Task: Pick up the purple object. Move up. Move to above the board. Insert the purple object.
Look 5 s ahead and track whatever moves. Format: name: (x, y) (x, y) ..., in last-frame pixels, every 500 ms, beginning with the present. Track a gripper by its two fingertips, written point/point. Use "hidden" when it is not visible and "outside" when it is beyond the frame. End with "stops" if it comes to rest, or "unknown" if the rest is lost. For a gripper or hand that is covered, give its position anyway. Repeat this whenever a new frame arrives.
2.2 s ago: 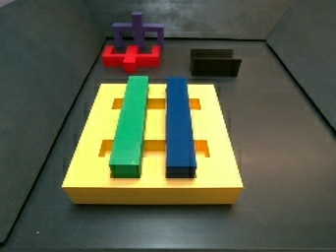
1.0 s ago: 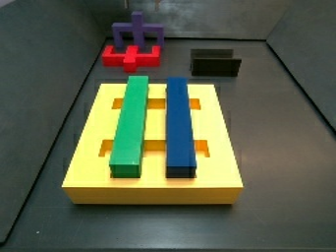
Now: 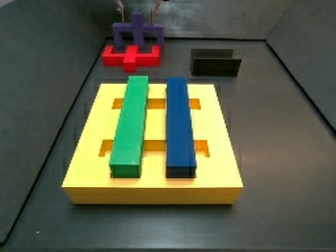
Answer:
purple three-legged block: (138, 31) (139, 29) (138, 28) (138, 28) (138, 27) hidden hidden hidden hidden hidden (169, 9)
robot gripper: (123, 22)/(152, 23) (131, 22)/(145, 23) (131, 21)/(144, 22) (130, 21)/(144, 22) (130, 20)/(144, 21) outside outside outside outside outside outside

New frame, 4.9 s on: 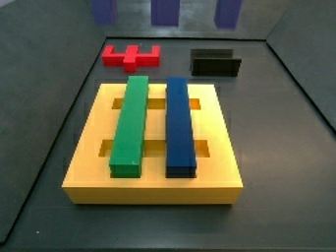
purple three-legged block: (166, 0) (175, 45) (161, 81) (159, 90) (155, 97) (152, 100) (148, 100) (154, 107) (154, 113) (150, 117) (150, 119)
robot gripper: outside (156, 27)/(195, 28) (142, 70)/(178, 70) (140, 80)/(175, 81) (136, 88)/(171, 88) (133, 91)/(168, 91) (130, 92)/(164, 92) (136, 99)/(169, 100) (137, 105)/(170, 106) (133, 109)/(166, 110) (134, 110)/(166, 112)

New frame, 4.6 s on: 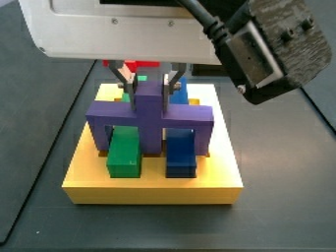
purple three-legged block: (150, 118) (151, 119) (152, 119) (151, 119) (152, 120) (153, 120) (155, 120) (152, 120) (154, 122) (155, 125) (152, 124)
robot gripper: (133, 109)/(165, 111) (134, 110)/(166, 112) (135, 111)/(167, 113) (134, 112)/(166, 113) (135, 113)/(167, 114) (136, 114)/(168, 115) (139, 114)/(171, 115) (136, 113)/(168, 114) (138, 116)/(170, 118) (140, 119)/(173, 121) (137, 119)/(169, 120)

